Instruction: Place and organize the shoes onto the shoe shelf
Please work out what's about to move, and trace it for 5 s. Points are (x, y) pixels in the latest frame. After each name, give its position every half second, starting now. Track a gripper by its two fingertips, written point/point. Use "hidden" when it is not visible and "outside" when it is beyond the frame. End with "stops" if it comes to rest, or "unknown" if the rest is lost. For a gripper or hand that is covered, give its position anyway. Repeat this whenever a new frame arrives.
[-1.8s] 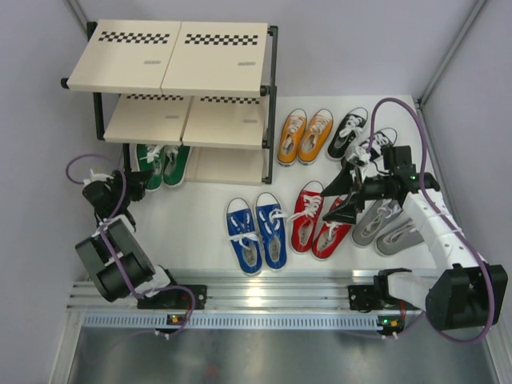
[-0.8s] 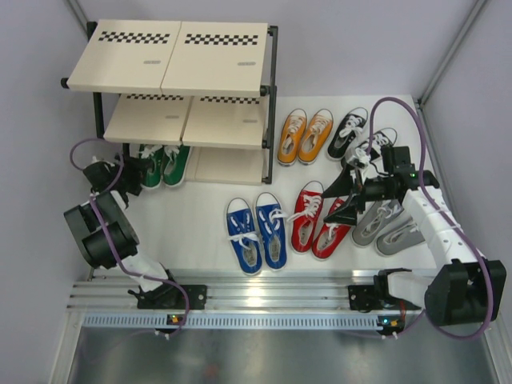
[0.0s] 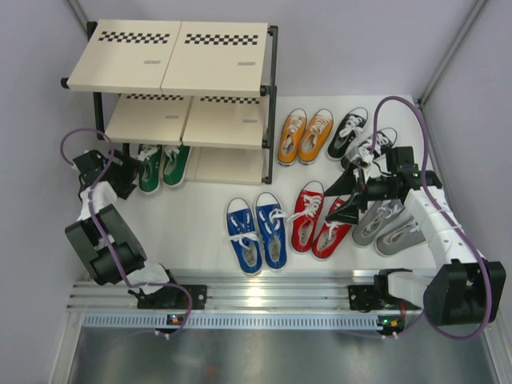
robot's left gripper: (135, 184)/(144, 163) (133, 180)/(134, 178) (148, 208)/(149, 207) (148, 205)/(148, 204) (150, 192)/(150, 190) (147, 196)/(152, 185) (148, 189)/(158, 175) (193, 182)/(193, 182) (195, 178)/(195, 178) (197, 173)/(197, 173) (194, 171)/(194, 171)
robot's right gripper: (325, 217)/(324, 194) (326, 216)/(325, 193) (328, 216)/(327, 193) (328, 217)/(327, 193) (331, 214)/(331, 190) (331, 213)/(331, 190) (332, 215)/(333, 191) stops

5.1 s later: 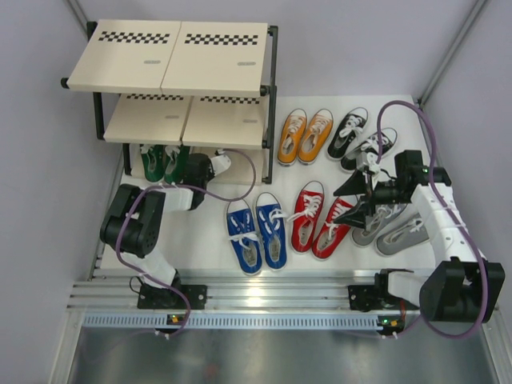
green sneaker: (178, 156) (176, 155) (173, 161) (171, 167) stops
blue sneaker: (271, 230) (271, 230) (272, 235) (273, 241) stops
beige three-tier shoe shelf: (178, 101) (178, 101) (177, 107) (176, 113) stops
robot's left gripper: (191, 171)/(191, 171) (186, 170)/(186, 171) (179, 169)/(182, 172) (178, 193)/(183, 197) (181, 188)/(189, 194) (181, 186)/(188, 194) (178, 180)/(186, 192) (191, 189)/(197, 196) (179, 182)/(186, 182) (209, 225)/(223, 217) (220, 242)/(234, 234)
robot's right gripper: (333, 220)/(334, 194) (334, 222)/(334, 196) (334, 222)/(334, 195) (335, 222)/(334, 195) (335, 221)/(334, 192) (335, 220)/(334, 190) (335, 220)/(334, 190) (335, 220)/(334, 190) (335, 220)/(334, 190) (336, 220)/(336, 191) (319, 213)/(327, 187)

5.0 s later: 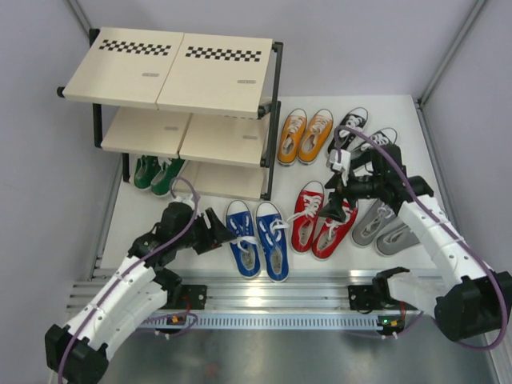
blue sneaker: (242, 239) (242, 239) (243, 236) (242, 220) (229, 193) (225, 182) (223, 176) stops
robot's left gripper: (221, 244)/(235, 236) (229, 261)/(242, 257) (236, 257)/(238, 257) (231, 240)/(231, 240) (218, 209)/(218, 209) (214, 190)/(214, 190) (213, 184)/(213, 184) (210, 180)/(218, 178) (210, 182)/(213, 182) (218, 213)/(218, 213) (217, 214)/(217, 214)

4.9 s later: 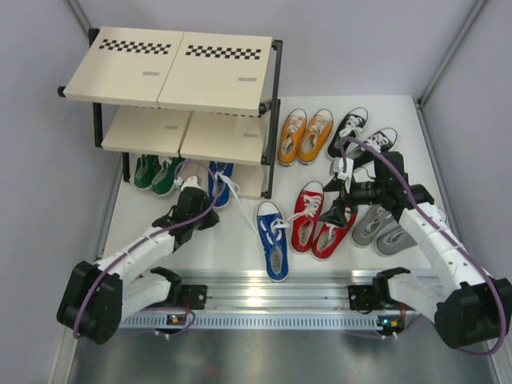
blue sneaker: (222, 174) (222, 170) (223, 166) (224, 167) (224, 167) (224, 167) (224, 167) (224, 167) (224, 167) (224, 166) (224, 163)
blue sneaker: (273, 241) (273, 241) (273, 241) (273, 241) (273, 241) (273, 241) (273, 241) (263, 225) (254, 209) (248, 194) (251, 188)
robot's left gripper: (217, 216)/(217, 216) (215, 206)/(215, 206) (214, 204)/(216, 203) (202, 196)/(217, 191) (242, 234)/(258, 235) (256, 249)/(274, 252) (266, 248)/(274, 250) (258, 237)/(258, 237) (236, 211)/(236, 211) (239, 198)/(239, 198) (242, 193)/(242, 193)
robot's right gripper: (318, 217)/(323, 190) (318, 217)/(323, 190) (318, 217)/(324, 190) (321, 227)/(323, 199) stops

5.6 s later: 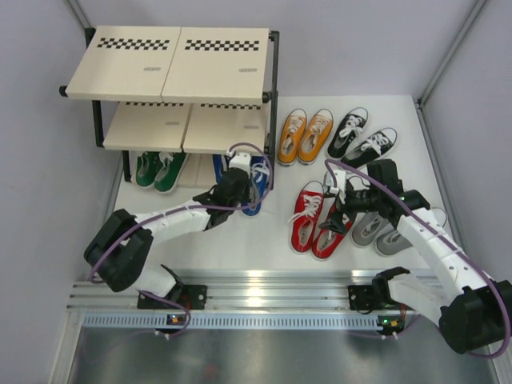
blue sneaker: (255, 181) (254, 179) (252, 169) (251, 167) (251, 164) (250, 162) (250, 158) (250, 154) stops
robot's left gripper: (245, 185)/(245, 185) (243, 183)/(243, 183) (239, 173)/(251, 173) (230, 173)/(246, 173) (196, 187)/(216, 188) (186, 206)/(204, 204) (183, 209)/(200, 207) (182, 210)/(200, 208) (182, 210)/(200, 208) (188, 212)/(208, 210) (229, 215)/(241, 214)
robot's right gripper: (319, 225)/(323, 197) (319, 225)/(323, 197) (319, 225)/(323, 197) (321, 234)/(321, 204) (272, 207)/(270, 199) (255, 219)/(255, 217) (254, 210)/(254, 209) (251, 189)/(251, 189) (256, 202)/(255, 189) (286, 203)/(283, 183) (326, 206)/(331, 190)

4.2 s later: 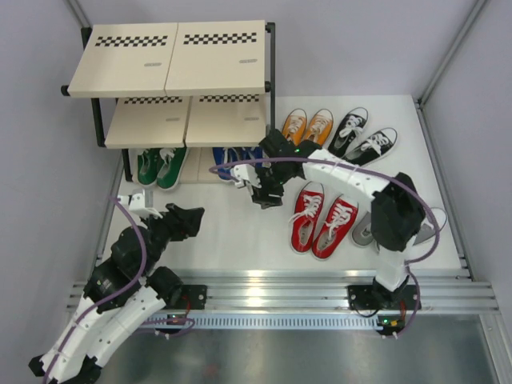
robot's left gripper: (182, 210)/(201, 208) (201, 214)/(220, 212) (250, 215)/(252, 215) (260, 188)/(260, 188) (256, 188)/(256, 188) (257, 185)/(257, 185) (256, 181)/(267, 188) (276, 230)/(293, 238) (287, 223)/(306, 229) (289, 227)/(302, 233) (288, 229)/(288, 229)
robot's right gripper: (262, 208)/(258, 191) (315, 200)/(318, 182) (333, 202)/(340, 186) (334, 202)/(340, 186) (334, 202)/(341, 185) (335, 202)/(342, 185) (336, 201)/(343, 185) (340, 201)/(348, 185) stops

